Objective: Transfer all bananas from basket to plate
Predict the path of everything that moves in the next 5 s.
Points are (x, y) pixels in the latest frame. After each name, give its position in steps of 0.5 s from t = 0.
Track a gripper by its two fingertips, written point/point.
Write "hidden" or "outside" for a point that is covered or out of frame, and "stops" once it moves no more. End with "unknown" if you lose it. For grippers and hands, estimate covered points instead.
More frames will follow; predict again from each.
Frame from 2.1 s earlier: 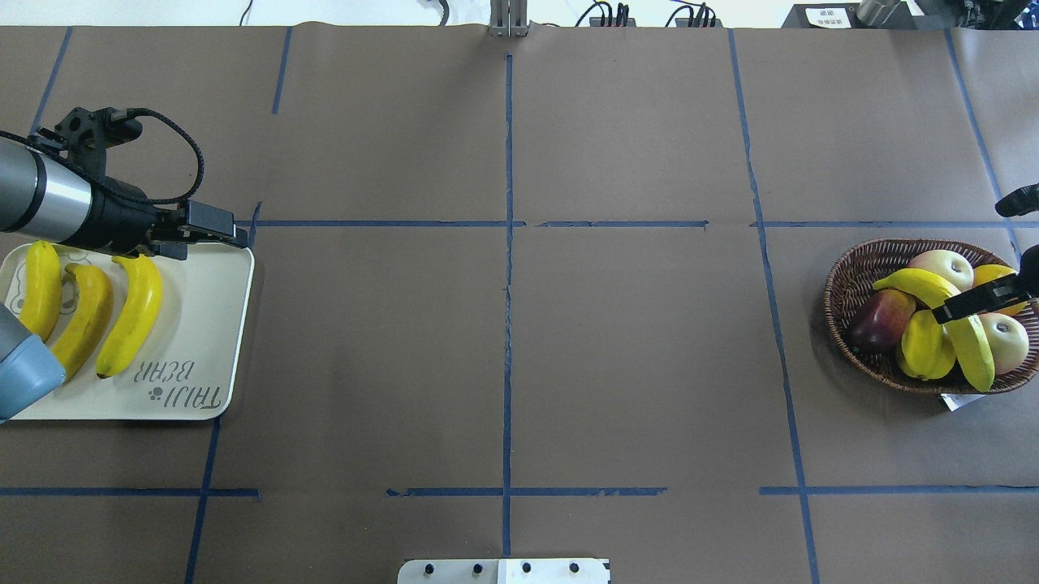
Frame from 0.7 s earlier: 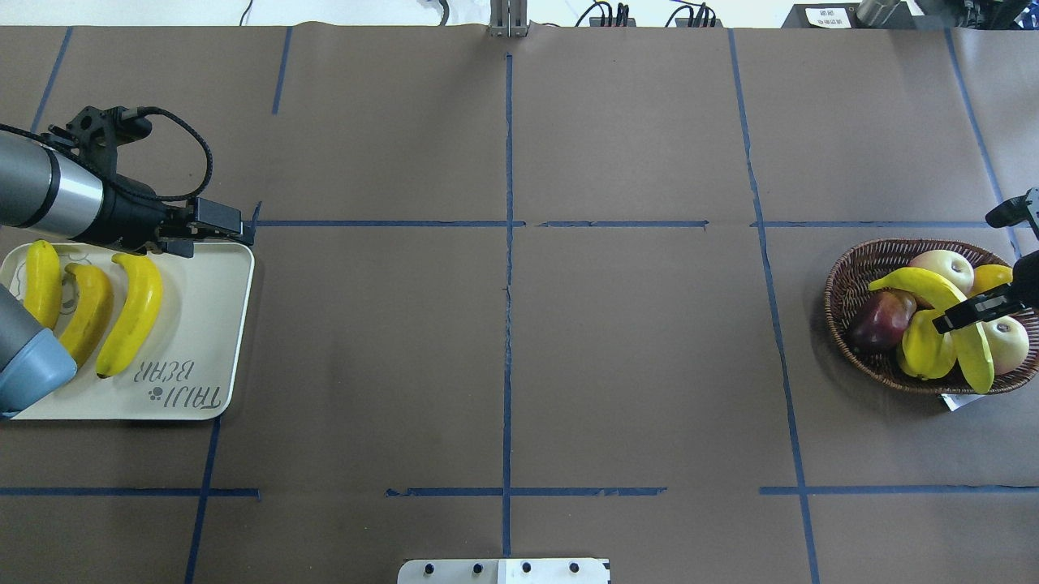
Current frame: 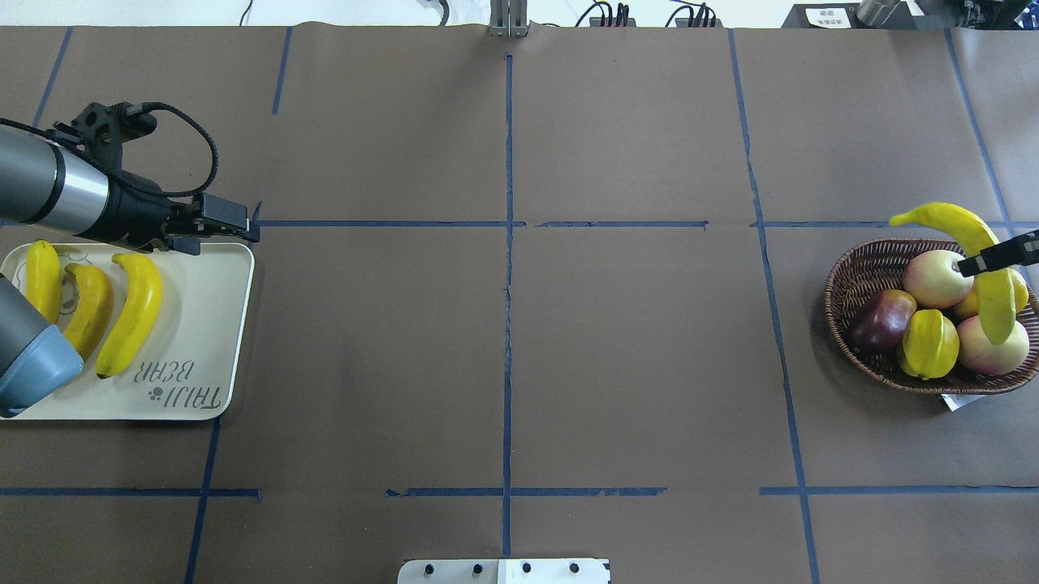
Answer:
yellow banana: (972, 258) (867, 202) (760, 216) (652, 241) (550, 265) (540, 278) (539, 281) (537, 285) stops
robot's left gripper: (203, 247)/(257, 235) (285, 241)/(338, 217) (351, 226)/(402, 186) (421, 237)/(465, 188) (457, 239)/(501, 186) (466, 233)/(510, 181) (488, 250)/(534, 200) (505, 256)/(551, 205) (518, 253)/(557, 209) (531, 242)/(549, 221) (528, 240)/(547, 219)
robot's right gripper: (960, 269)/(981, 264) (860, 207)/(882, 209) (688, 208)/(714, 213) (581, 244)/(609, 248) (536, 269)/(566, 271) (526, 283)/(556, 284) (524, 285)/(555, 286) (523, 289)/(553, 290) (522, 291)/(553, 292) (522, 292)/(554, 293) (510, 292)/(578, 292)

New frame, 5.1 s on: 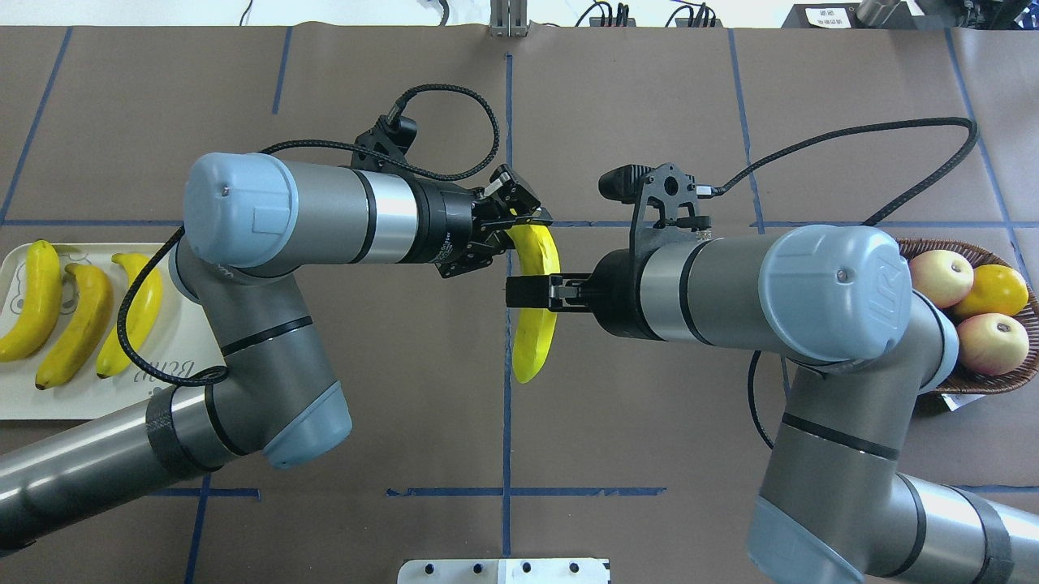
yellow banana: (531, 289) (490, 278) (376, 271) (248, 282) (201, 299) (188, 303) stops
robot's left gripper: (527, 239)/(546, 218) (496, 233)/(515, 214) (384, 229)/(404, 214) (255, 241)/(277, 231) (209, 256)/(232, 248) (186, 264)/(213, 254) (160, 259)/(218, 241) (74, 215)/(143, 210) outside outside outside
robot's right gripper: (511, 292)/(579, 293) (538, 304)/(610, 304) (598, 321)/(670, 320) (622, 318)/(693, 318) (626, 316)/(698, 317) (629, 313)/(700, 315) (649, 297)/(721, 301) (751, 265)/(828, 256) (909, 210)/(979, 196) outside outside

